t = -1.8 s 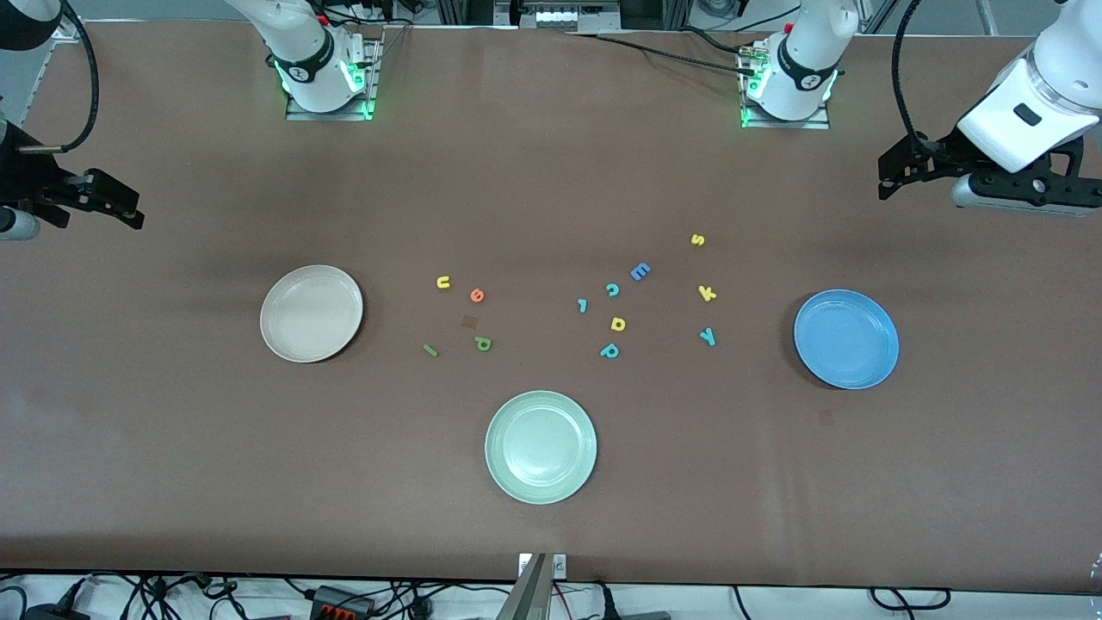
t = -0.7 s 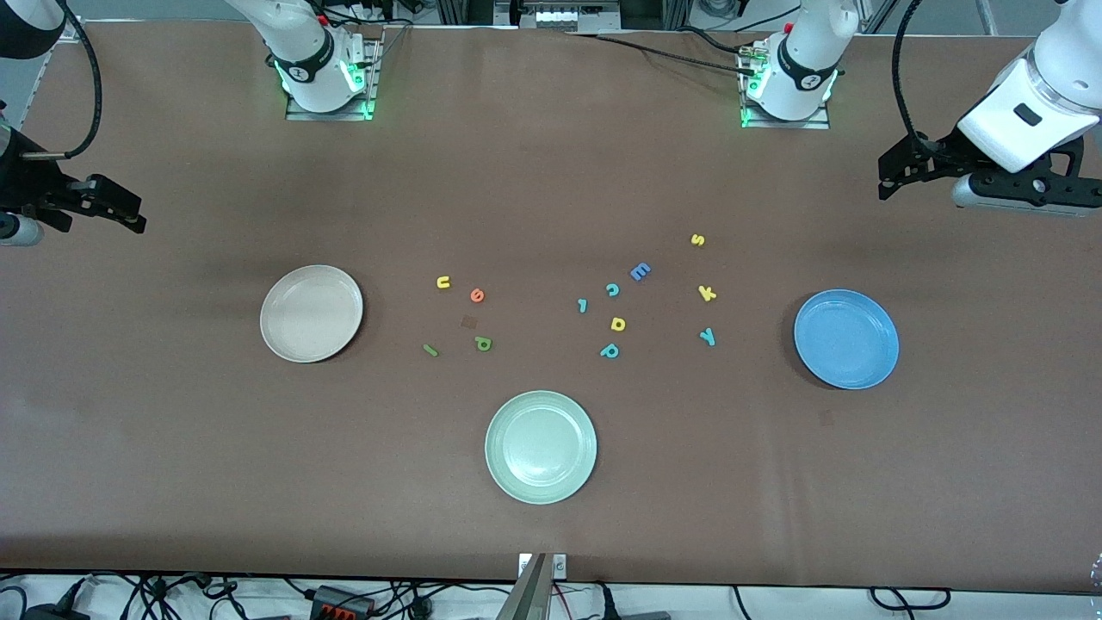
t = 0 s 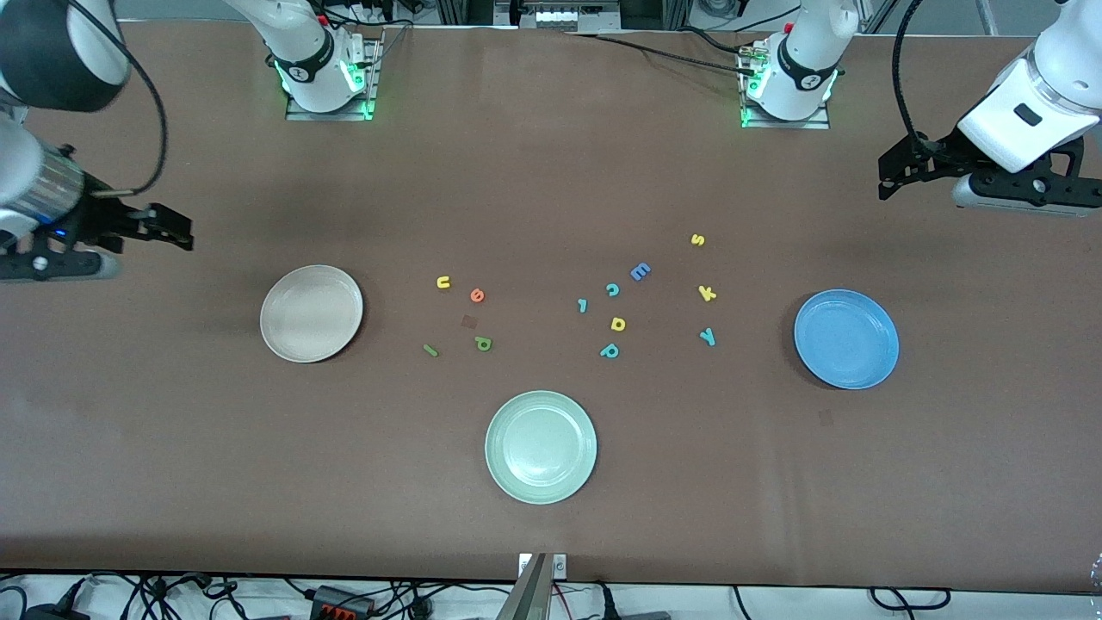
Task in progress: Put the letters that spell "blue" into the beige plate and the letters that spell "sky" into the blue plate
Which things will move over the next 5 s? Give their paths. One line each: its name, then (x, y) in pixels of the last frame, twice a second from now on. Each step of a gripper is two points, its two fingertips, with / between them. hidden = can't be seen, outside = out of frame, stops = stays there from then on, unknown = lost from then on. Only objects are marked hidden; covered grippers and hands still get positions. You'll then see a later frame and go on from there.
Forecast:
robot's left gripper: (882, 194)/(953, 202) (883, 195)/(953, 202) (882, 194)/(953, 202) (878, 189)/(947, 197) (835, 235)/(897, 245) (754, 298)/(809, 307) (689, 314)/(738, 312) (676, 327)/(723, 319) (688, 338)/(733, 328) (691, 340)/(733, 331) (696, 339)/(724, 332)
robot's right gripper: (125, 248)/(189, 245) (252, 274)/(308, 262) (344, 292)/(394, 283) (383, 287)/(429, 283) (414, 290)/(457, 288) (419, 285)/(459, 283) (424, 283)/(458, 281) (425, 286)/(459, 284) (426, 285)/(458, 283) (432, 286)/(455, 284) (438, 290)/(450, 289)

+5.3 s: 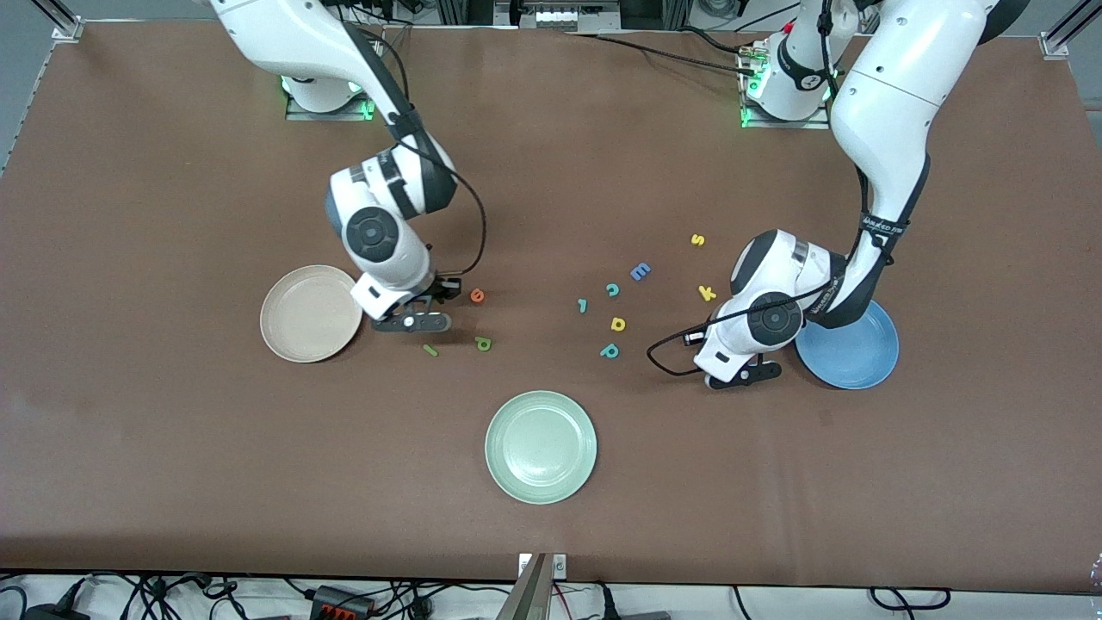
robot's left gripper: (695, 336)/(720, 331) (693, 335)/(711, 332) (706, 336)/(718, 335) (765, 326)/(778, 325) (825, 325)/(838, 326) (792, 323)/(829, 327) (714, 314)/(759, 311) (697, 305)/(737, 293) (698, 301)/(726, 292) (700, 299)/(718, 293) (706, 300)/(716, 296)
robot's right gripper: (426, 300)/(439, 299) (335, 320)/(348, 320) (321, 313)/(336, 314) (323, 318)/(369, 317) (412, 310)/(455, 301) (454, 300)/(489, 293) (455, 300)/(488, 295) (459, 303)/(487, 298) (465, 301)/(481, 298) (454, 310)/(468, 308) (345, 325)/(359, 325)

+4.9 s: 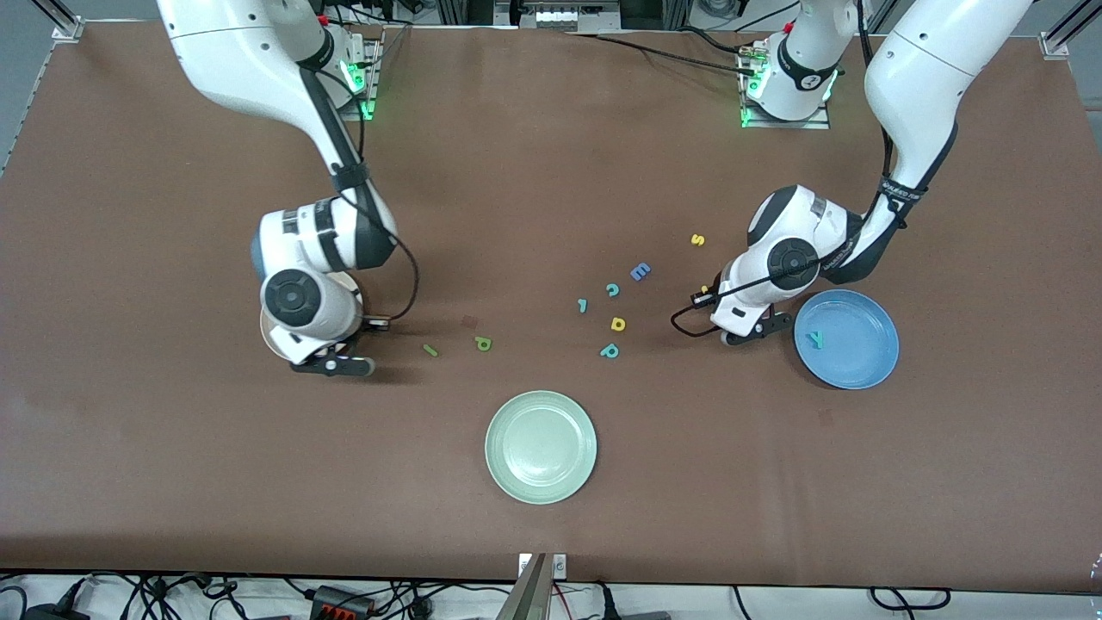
yellow letter k: (706, 293) (740, 294) hidden hidden hidden hidden (830, 329) stops
robot's left gripper: (705, 299)/(715, 295) (749, 306)/(761, 304) (825, 323)/(838, 325) (832, 328)/(846, 331) (801, 315)/(845, 325) (733, 269)/(780, 274) (694, 233)/(738, 245) (685, 227)/(725, 240) (681, 227)/(717, 238) (684, 230)/(707, 237) (684, 234)/(706, 240)
robot's right gripper: (355, 326)/(369, 327) (305, 315)/(319, 316) (286, 316)/(313, 318) (356, 333)/(406, 329) (438, 332)/(483, 337) (461, 335)/(501, 342) (467, 341)/(499, 347) (471, 343)/(496, 347) (477, 345)/(493, 347) (464, 348)/(481, 351) (377, 334)/(395, 336)

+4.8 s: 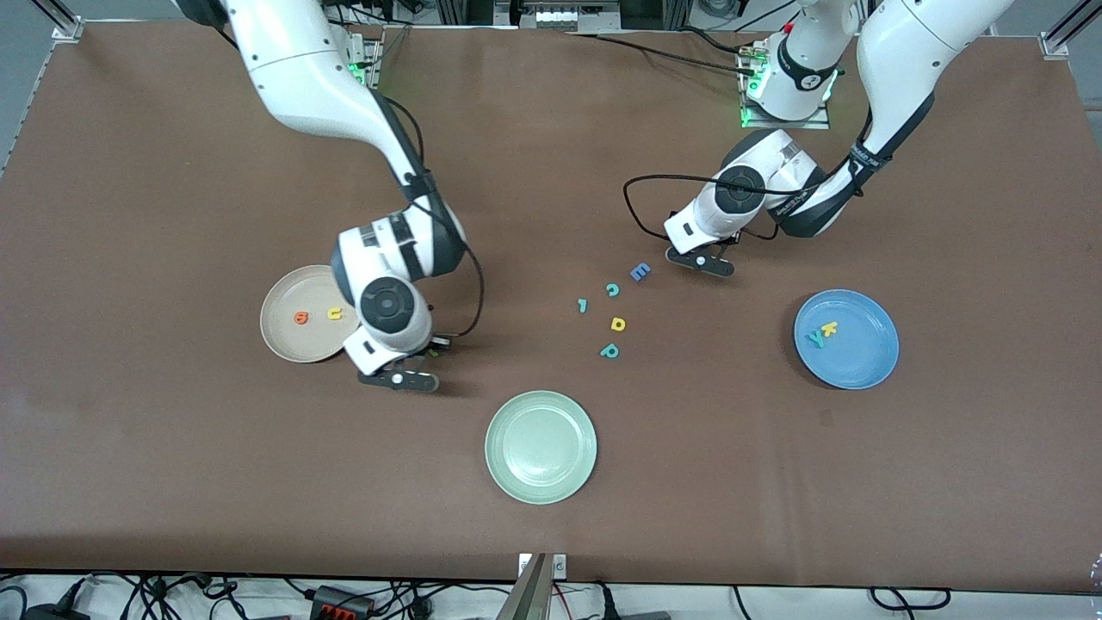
robot's left gripper: (684, 234)/(706, 240) (687, 236)/(705, 241) (693, 243)/(705, 246) (744, 270)/(757, 274) (830, 310)/(843, 317) (832, 320)/(864, 338) (849, 313)/(901, 339) (861, 316)/(919, 338) (898, 275)/(967, 283) (907, 266)/(976, 270) (903, 240)/(972, 244)
robot's right gripper: (407, 345)/(425, 347) (329, 313)/(347, 313) (309, 292)/(326, 292) (284, 304)/(328, 303) (350, 337)/(398, 330) (411, 350)/(457, 337) (418, 359)/(462, 345) (425, 359)/(460, 342) (424, 361)/(447, 347) (419, 362)/(439, 349) (425, 356)/(435, 350)

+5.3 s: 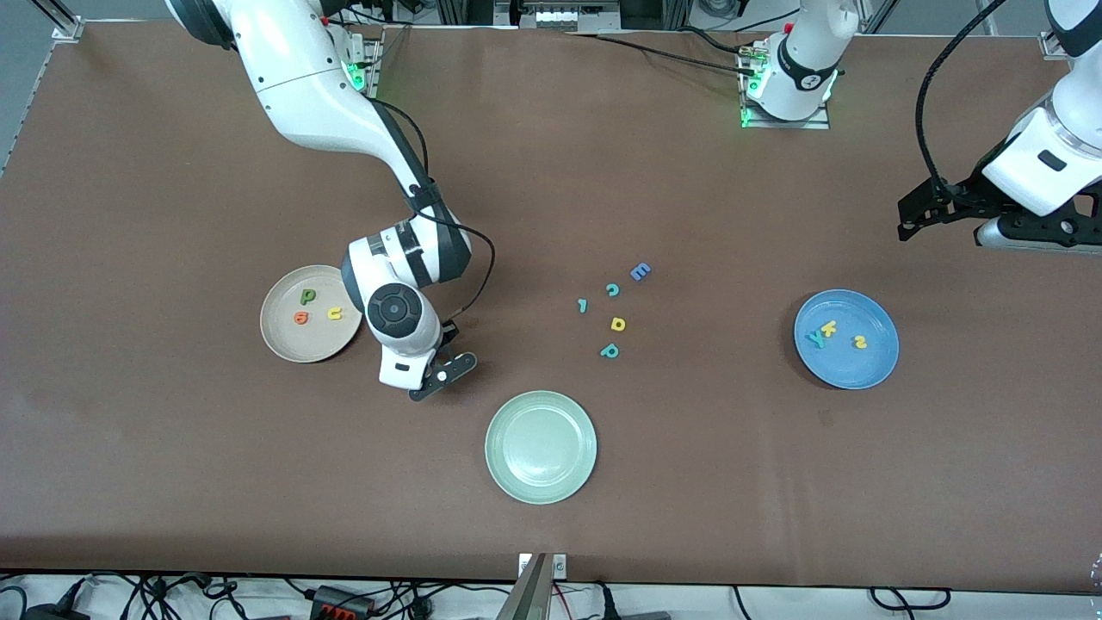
robot's right gripper: (427, 354)/(431, 351) (383, 337)/(387, 335) (323, 316)/(328, 314) (310, 309)/(315, 307) (285, 319)/(316, 310) (195, 305)/(251, 298) (138, 294)/(201, 296) (45, 275)/(112, 283) (24, 255)/(94, 260) (58, 254)/(126, 258) (72, 223)/(137, 226)

